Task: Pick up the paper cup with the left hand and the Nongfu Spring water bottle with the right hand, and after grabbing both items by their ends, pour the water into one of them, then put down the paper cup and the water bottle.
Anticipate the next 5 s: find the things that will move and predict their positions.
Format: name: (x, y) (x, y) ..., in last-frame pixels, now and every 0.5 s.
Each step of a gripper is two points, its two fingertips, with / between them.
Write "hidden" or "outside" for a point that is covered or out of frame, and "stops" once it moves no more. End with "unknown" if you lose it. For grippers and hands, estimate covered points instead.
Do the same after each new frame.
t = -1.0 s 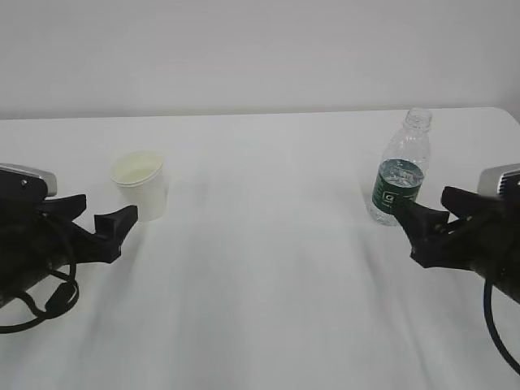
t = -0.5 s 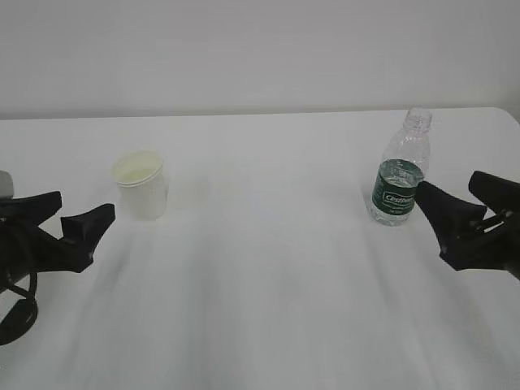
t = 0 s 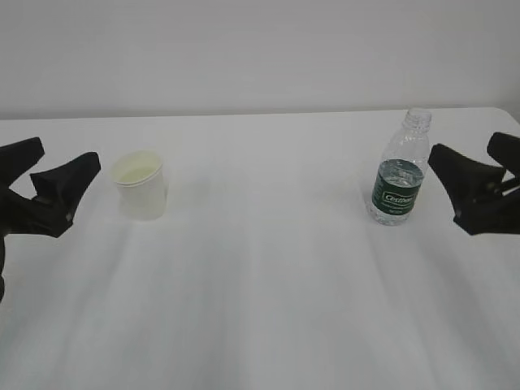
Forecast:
robot's left gripper: (41, 147)/(88, 158) outside/(51, 58) outside outside stops
robot's right gripper: (441, 154)/(492, 143) (443, 64)/(496, 55) outside outside stops

